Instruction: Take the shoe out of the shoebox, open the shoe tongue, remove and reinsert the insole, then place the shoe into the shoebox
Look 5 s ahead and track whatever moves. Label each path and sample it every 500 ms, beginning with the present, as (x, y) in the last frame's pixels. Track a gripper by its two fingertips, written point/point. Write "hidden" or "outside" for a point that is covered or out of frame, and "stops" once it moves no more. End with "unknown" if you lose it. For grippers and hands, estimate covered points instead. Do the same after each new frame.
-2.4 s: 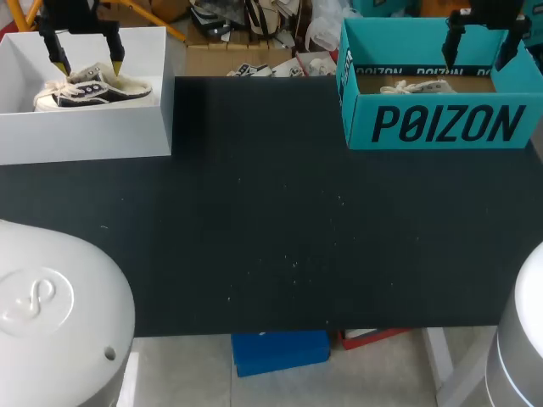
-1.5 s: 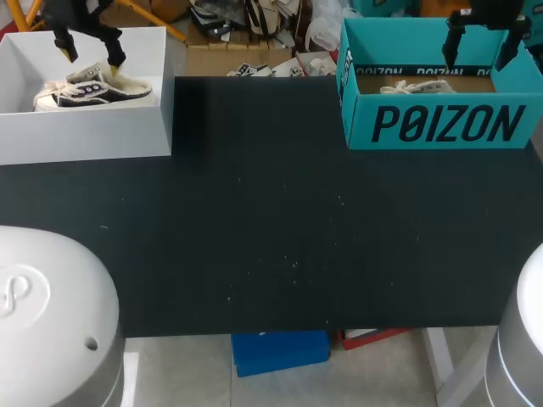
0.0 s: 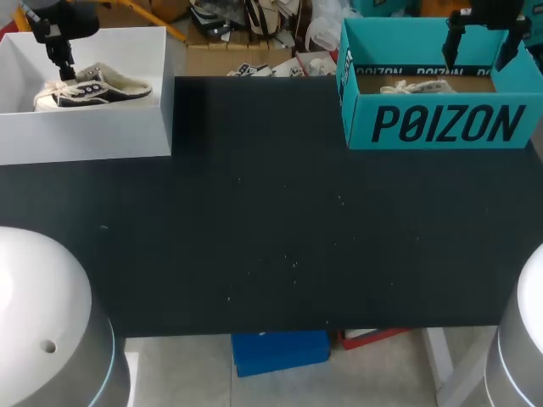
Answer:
black canvas sneaker with white sole: (93, 92) (93, 92) (93, 92) (93, 92) (80, 71) (100, 36) (175, 66) (235, 121) (255, 176) (265, 196) (265, 196)
robot's left gripper: (70, 64)/(74, 83) (83, 74)/(85, 87) (95, 96)/(96, 107) (98, 107)/(98, 109) (85, 80)/(85, 81) (91, 40)/(92, 41) (189, 49)/(189, 51) (243, 133)/(243, 134) (259, 188)/(259, 190) (274, 204)/(275, 212) (272, 156)/(276, 191)

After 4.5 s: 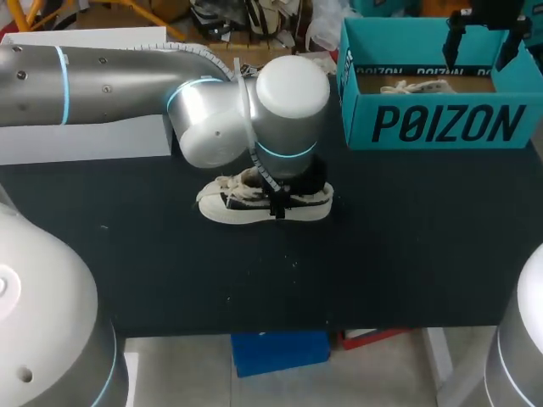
robot's left gripper: (276, 202)/(277, 212) (270, 153)/(274, 189) (227, 131)/(224, 166) (215, 131)/(212, 166) (198, 140)/(198, 176) (194, 148)/(190, 186) stops
robot's right gripper: (451, 70)/(494, 69) (451, 70)/(494, 69) (451, 70)/(494, 69) (451, 70)/(494, 69) (451, 70)/(494, 69) (431, 83)/(472, 75) (421, 99)/(450, 76) (427, 110)/(437, 76) (392, 144)/(388, 106) (378, 156)/(371, 119) (355, 173)/(353, 139)

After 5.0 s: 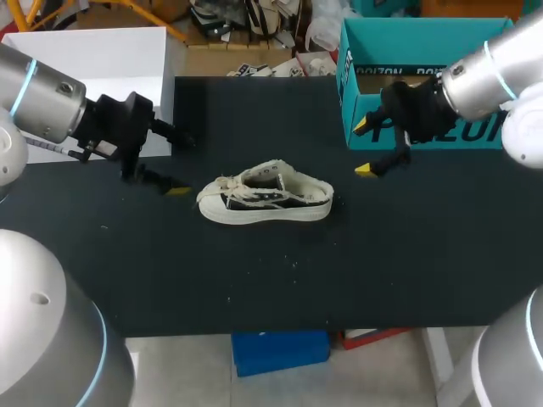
robot's left gripper: (194, 148)/(190, 186) (194, 148)/(190, 186) (195, 148)/(191, 185) (195, 148)/(191, 185) (195, 148)/(191, 185) (195, 148)/(191, 185) (200, 140)/(204, 176) (211, 144)/(222, 177) (214, 162)/(236, 188) (212, 169)/(248, 184) (228, 164)/(271, 173)
robot's right gripper: (356, 172)/(355, 137) (335, 196)/(333, 162) (320, 208)/(316, 175) (313, 209)/(310, 178) (309, 212)/(307, 181) (307, 220)/(305, 191) stops

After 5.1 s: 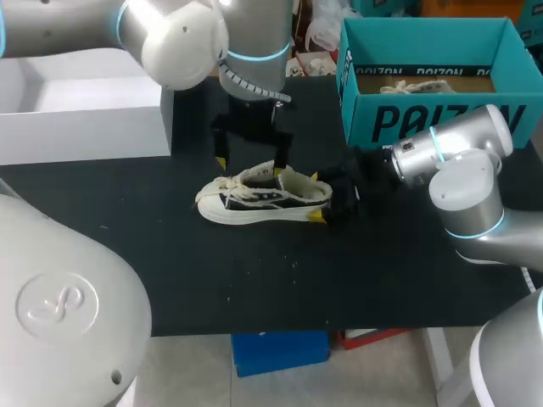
robot's left gripper: (228, 165)/(272, 173) (246, 169)/(287, 178) (249, 174)/(286, 189) (252, 184)/(270, 191) (263, 181)/(264, 182) (259, 173)/(260, 173) (234, 179)/(235, 179) (225, 186)/(226, 186) (220, 191)/(221, 191) (210, 194)/(221, 193) (205, 165)/(247, 172)

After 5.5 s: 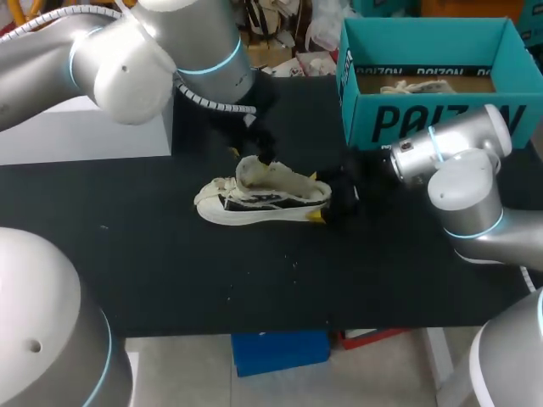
robot's left gripper: (248, 155)/(271, 166) (273, 155)/(273, 156) (273, 166)/(273, 166) (279, 167)/(279, 167) (285, 177)/(285, 177) (287, 193)/(287, 193) (285, 202)/(285, 202) (286, 210)/(286, 210) (286, 212)/(286, 212) (283, 206)/(284, 213) (276, 203)/(278, 211)

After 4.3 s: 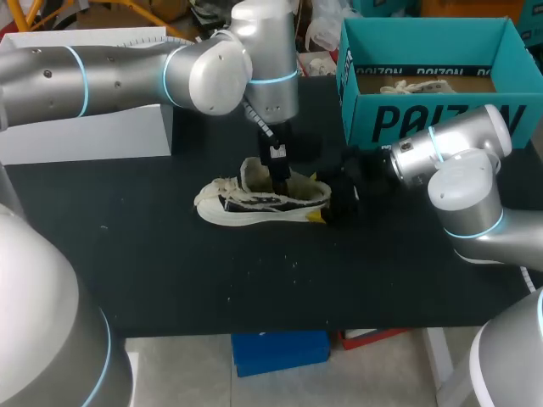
blue and white insole: hidden hidden hidden hidden hidden (266, 198) (269, 193) (274, 187) (283, 192) stops
robot's left gripper: (285, 207)/(286, 212) (280, 205)/(282, 214) (265, 199)/(268, 209) (262, 187)/(264, 197) (263, 190)/(264, 196) (267, 193)/(267, 193) (266, 187)/(266, 187) (274, 184)/(274, 184) (286, 183)/(288, 191) (295, 184)/(296, 199) (312, 182)/(312, 195)

